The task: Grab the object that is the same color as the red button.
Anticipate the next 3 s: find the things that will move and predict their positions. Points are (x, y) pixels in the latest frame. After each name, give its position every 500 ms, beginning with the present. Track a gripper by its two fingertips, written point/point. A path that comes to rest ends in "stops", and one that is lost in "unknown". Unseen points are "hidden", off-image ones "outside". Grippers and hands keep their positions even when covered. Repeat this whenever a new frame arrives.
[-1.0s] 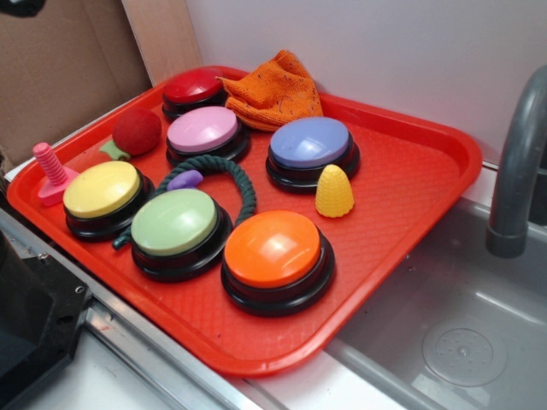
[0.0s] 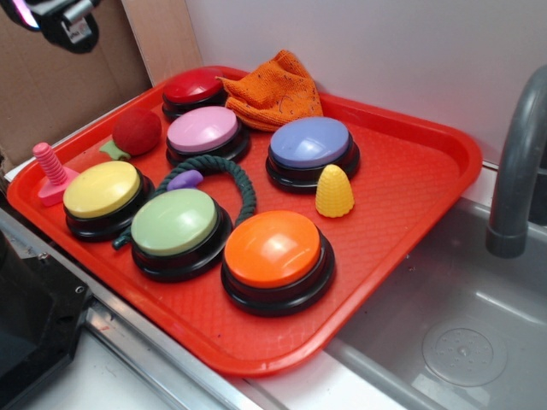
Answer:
red plush radish with green leaves: (133, 134) (133, 134) (133, 134) (132, 135) (131, 136) (121, 130) (112, 124)
robot's right gripper: (50, 31)/(86, 48) (82, 61)/(105, 75) (97, 87)/(117, 105) (123, 118)/(143, 137) (132, 134)/(152, 155) (132, 140)/(148, 154) (125, 105)/(152, 111)

